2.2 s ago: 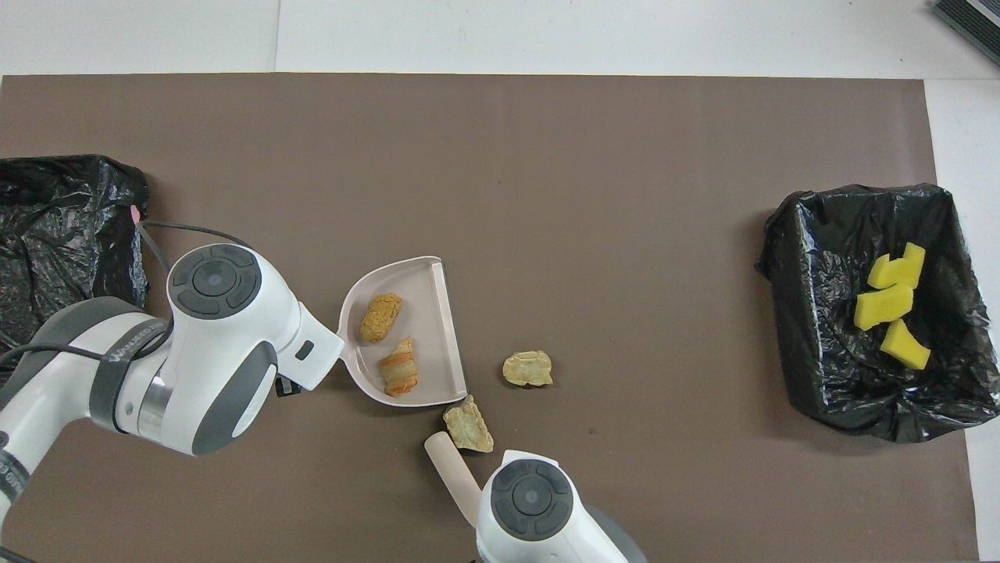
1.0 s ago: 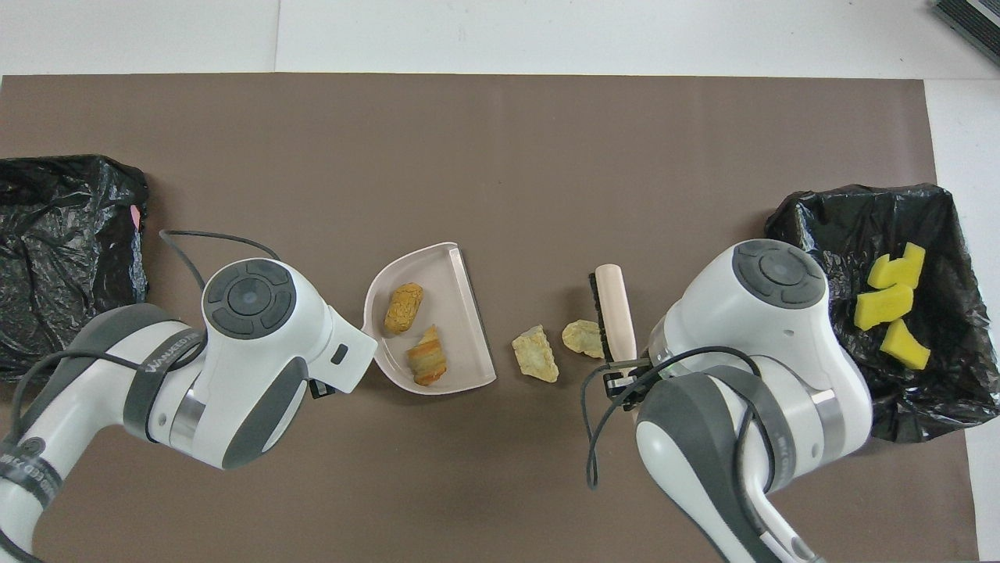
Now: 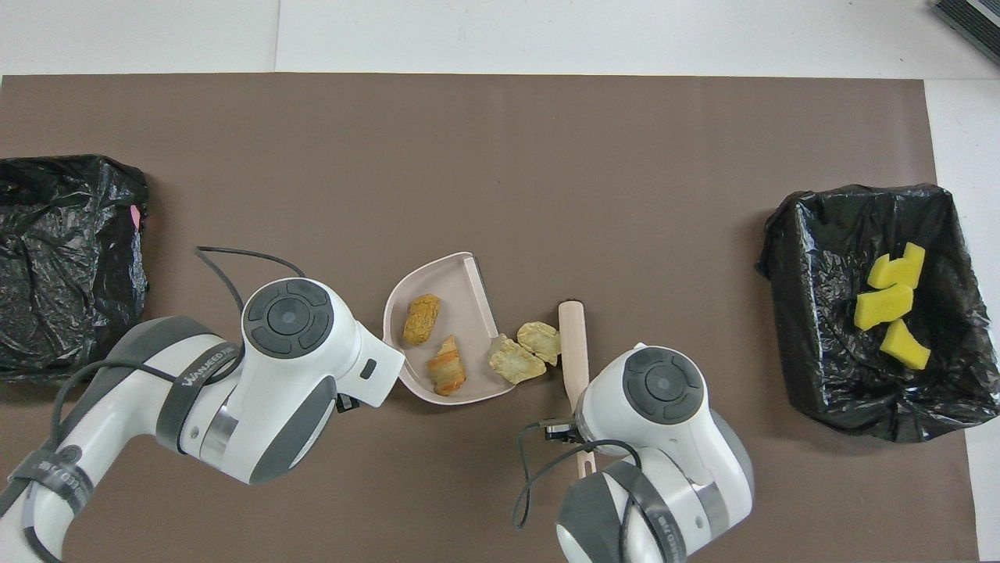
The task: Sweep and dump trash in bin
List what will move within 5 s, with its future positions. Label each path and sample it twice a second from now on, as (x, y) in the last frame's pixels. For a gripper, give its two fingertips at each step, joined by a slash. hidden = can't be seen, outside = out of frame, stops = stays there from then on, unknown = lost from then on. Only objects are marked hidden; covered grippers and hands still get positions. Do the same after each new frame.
beige dustpan: (436, 333) (422, 320) (408, 307) (369, 260) (296, 224) (198, 228) (102, 254) (5, 281) (3, 281) hidden hidden
beige hand brush: (578, 391) (544, 386) (510, 380) (517, 419) (460, 459) (442, 468) stops
brown oval nugget: (420, 317) (402, 299) (385, 280) (340, 237) (263, 202) (169, 206) hidden hidden hidden (30, 205) (27, 188)
orange striped pastry piece: (445, 366) (436, 336) (427, 305) (393, 240) (321, 201) (231, 206) (117, 230) (3, 254) hidden (27, 271) (14, 281)
pale bread chunk: (514, 361) (446, 343) (379, 324) (344, 283) (270, 252) (170, 258) hidden hidden hidden (16, 305) (53, 344)
small pale bread piece: (539, 341) (474, 325) (408, 308) (380, 257) (307, 222) (212, 230) hidden hidden hidden (73, 263) (73, 263)
robot's left gripper: (347, 374)/(341, 355) (342, 373)/(336, 354) (320, 357)/(312, 338) (286, 325)/(275, 308) (199, 298)/(186, 281) (76, 306)/(65, 287) outside outside outside outside outside
robot's right gripper: (586, 433)/(571, 434) (482, 435)/(466, 435) (519, 426)/(503, 427) (533, 462)/(515, 463) (470, 506)/(452, 508) (454, 510)/(435, 511) (496, 484)/(431, 488) (597, 398)/(523, 417) (750, 305)/(677, 330) (863, 239)/(783, 259) (952, 217)/(868, 223)

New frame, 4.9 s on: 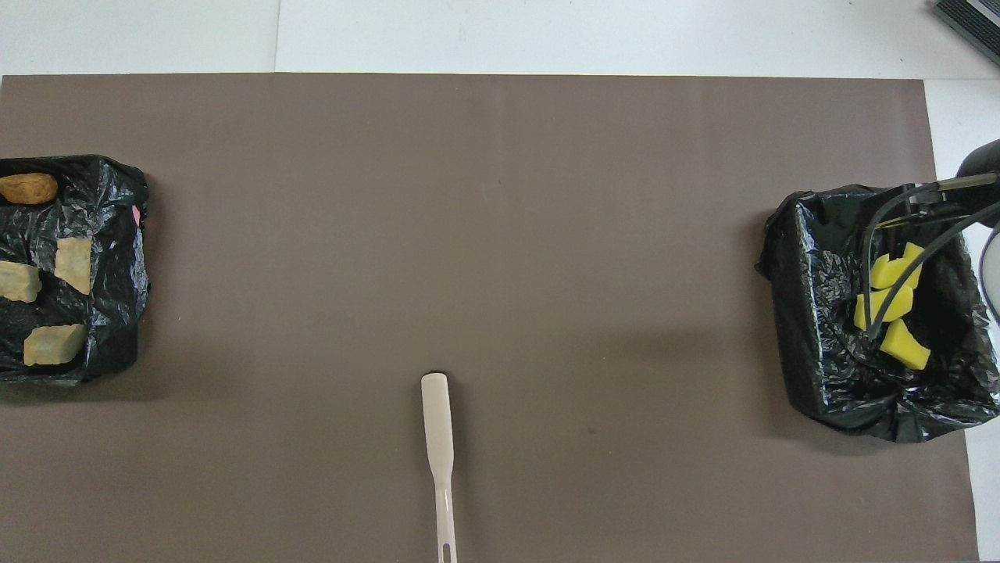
beige dustpan: hidden hidden (19, 211) (158, 183) (355, 198) (437, 220) (452, 234) stops
robot's left gripper: outside outside outside (80, 280)/(56, 267) (349, 293)/(326, 288) (442, 306)/(422, 303) (451, 316)/(431, 314) (459, 306)/(413, 308) (359, 271)/(297, 283) (236, 298)/(166, 296) (159, 318)/(80, 313)
robot's right gripper: (949, 212)/(865, 220) outside/(918, 251) outside/(923, 269) stops

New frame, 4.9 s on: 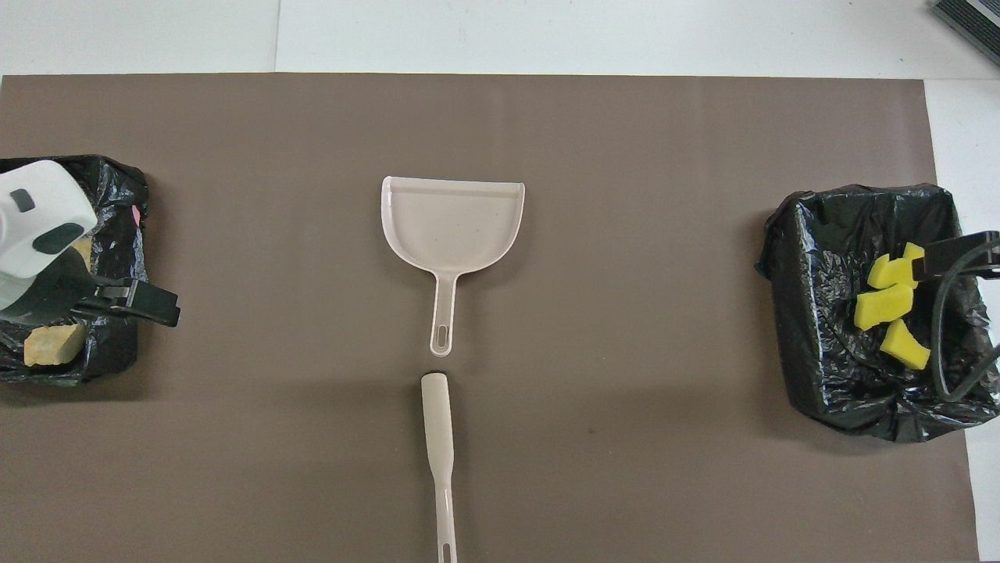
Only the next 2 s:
robot's left gripper: (168, 316)/(90, 311) (99, 334)/(8, 327) (97, 333)/(4, 325) (100, 304)/(7, 297) (114, 297)/(25, 293)

